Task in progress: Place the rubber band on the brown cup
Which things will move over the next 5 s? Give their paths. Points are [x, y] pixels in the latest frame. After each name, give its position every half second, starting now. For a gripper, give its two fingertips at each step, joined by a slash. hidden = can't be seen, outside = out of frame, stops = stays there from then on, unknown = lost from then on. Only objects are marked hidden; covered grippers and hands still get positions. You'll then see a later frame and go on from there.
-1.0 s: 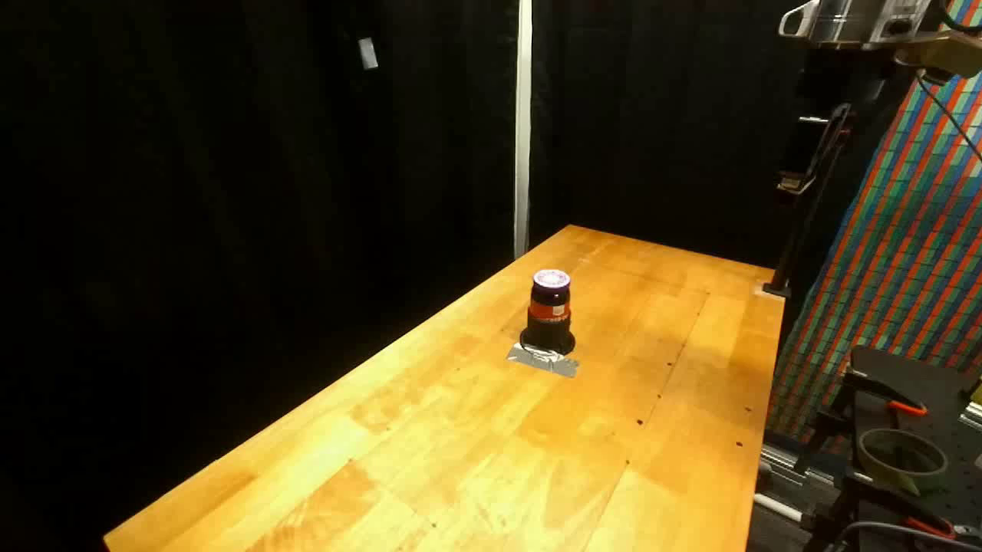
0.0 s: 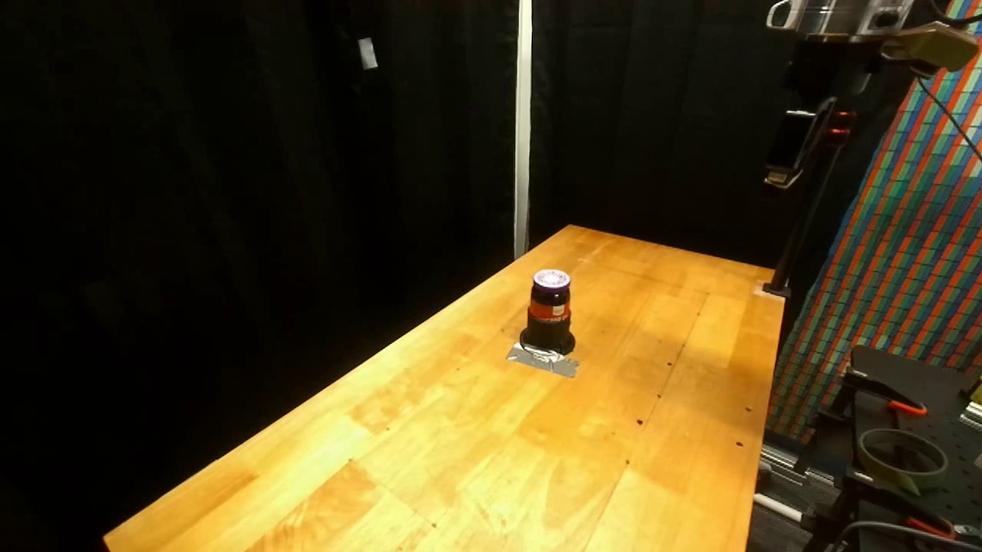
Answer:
rubber band: [784, 179] [669, 179] [580, 218] [556, 247] [546, 267] [541, 276] [549, 279] [558, 282] [560, 294] stops
gripper: [785, 176]/[768, 197] [675, 168]/[655, 192] [591, 206]/[569, 231] [569, 239]/[546, 263] [558, 261]/[533, 283] [552, 271]/[527, 292] [559, 280]/[537, 302] [577, 277]/[559, 297] [590, 290]/[576, 311] [592, 302]/[582, 321] [591, 305]/[587, 311]

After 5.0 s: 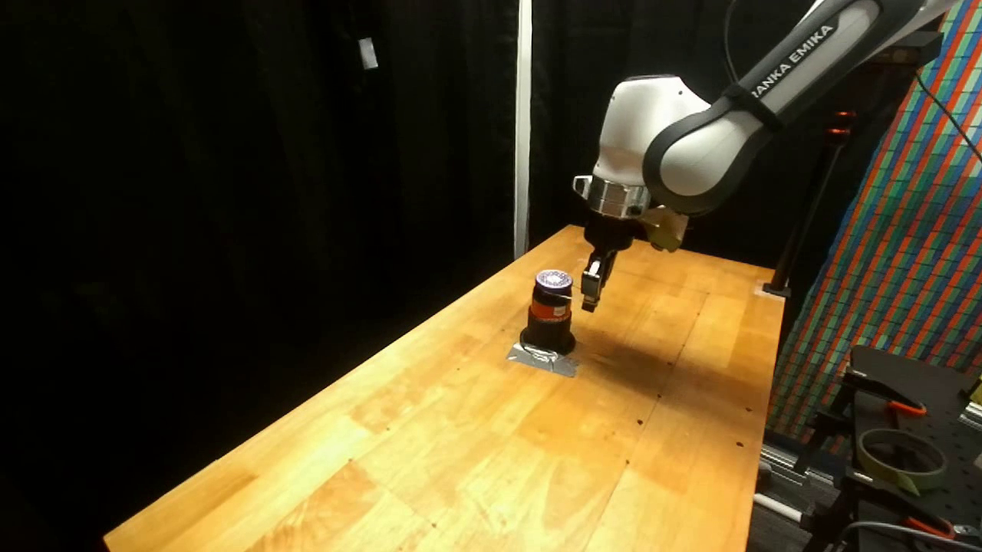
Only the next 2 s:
gripper: [591, 305]/[587, 311] [580, 293]/[578, 296] [582, 284]/[579, 286] stops

